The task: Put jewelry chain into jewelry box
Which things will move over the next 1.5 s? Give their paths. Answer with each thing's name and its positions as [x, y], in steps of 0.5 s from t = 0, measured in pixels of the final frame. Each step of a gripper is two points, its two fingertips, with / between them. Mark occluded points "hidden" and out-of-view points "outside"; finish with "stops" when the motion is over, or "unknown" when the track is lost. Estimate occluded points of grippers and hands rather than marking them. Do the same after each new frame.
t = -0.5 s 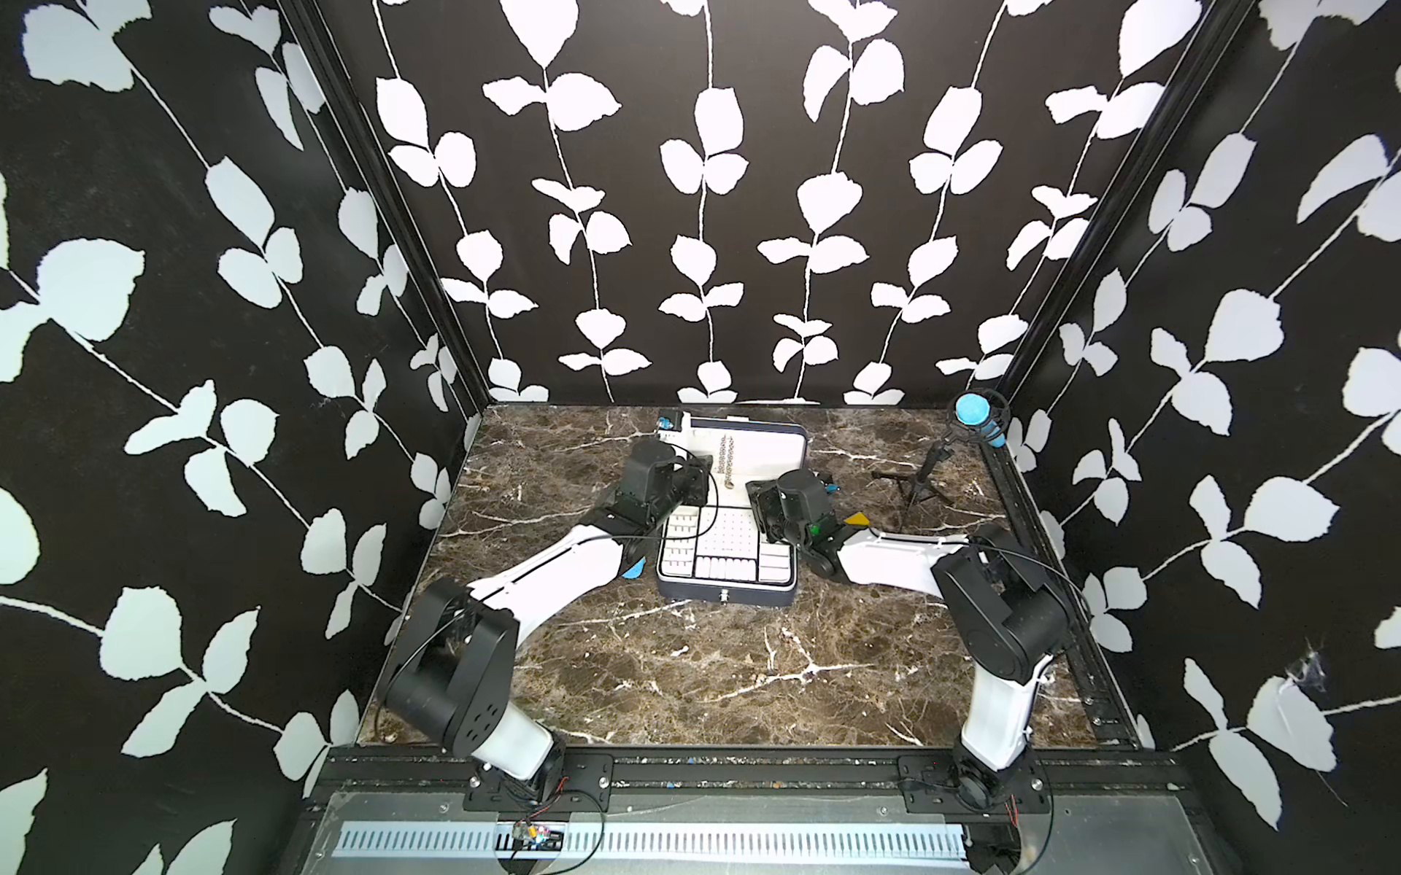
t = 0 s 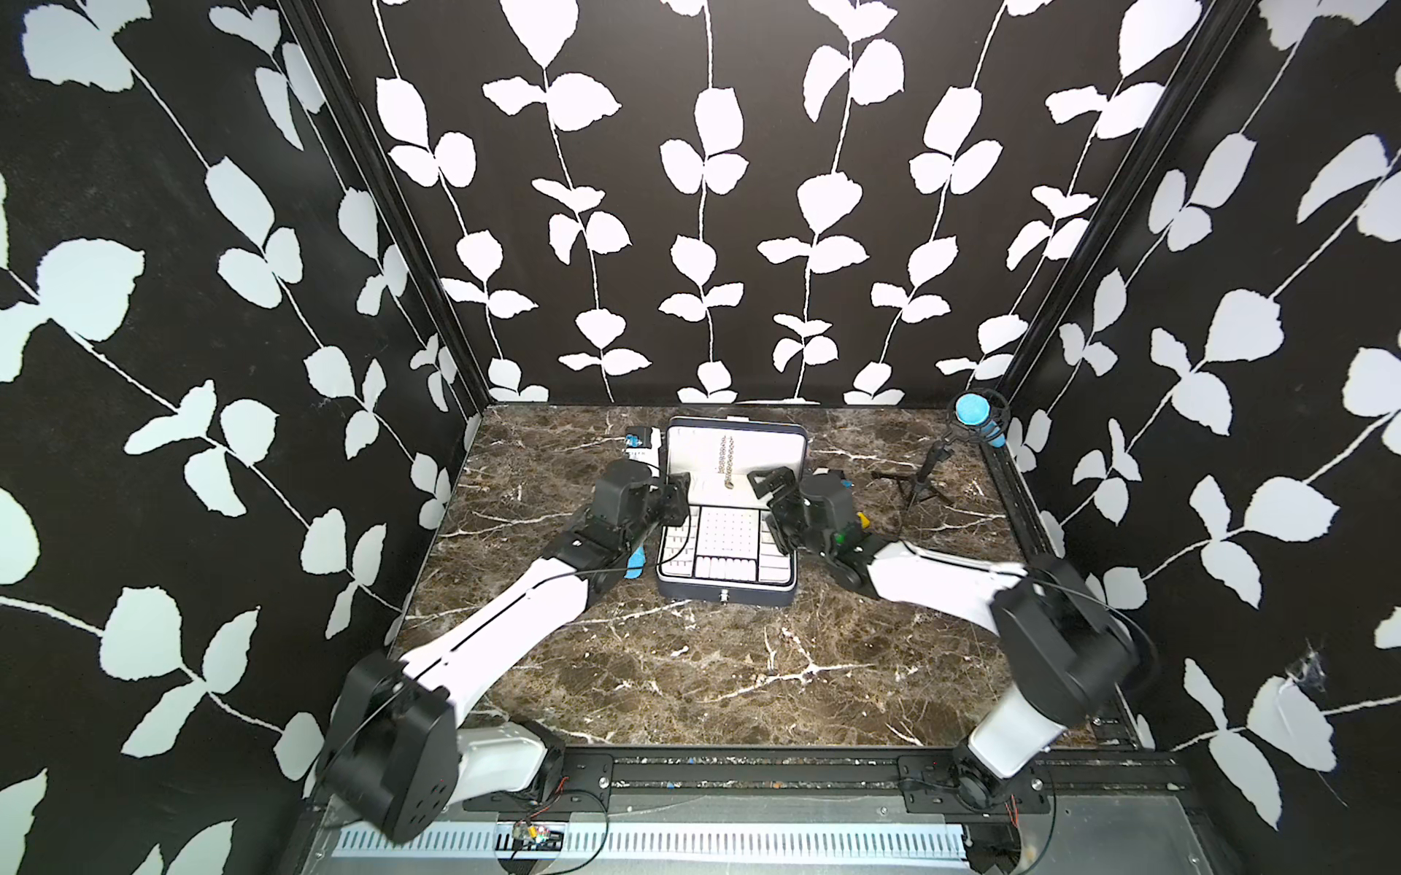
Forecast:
robot's left gripper: [658, 475]/[686, 476] [572, 511]/[630, 496] [535, 517]/[590, 517] [546, 522]/[597, 528]
robot's right gripper: [750, 475]/[765, 517] [824, 499]/[872, 514] [909, 503]/[970, 507] [911, 544]/[965, 548]

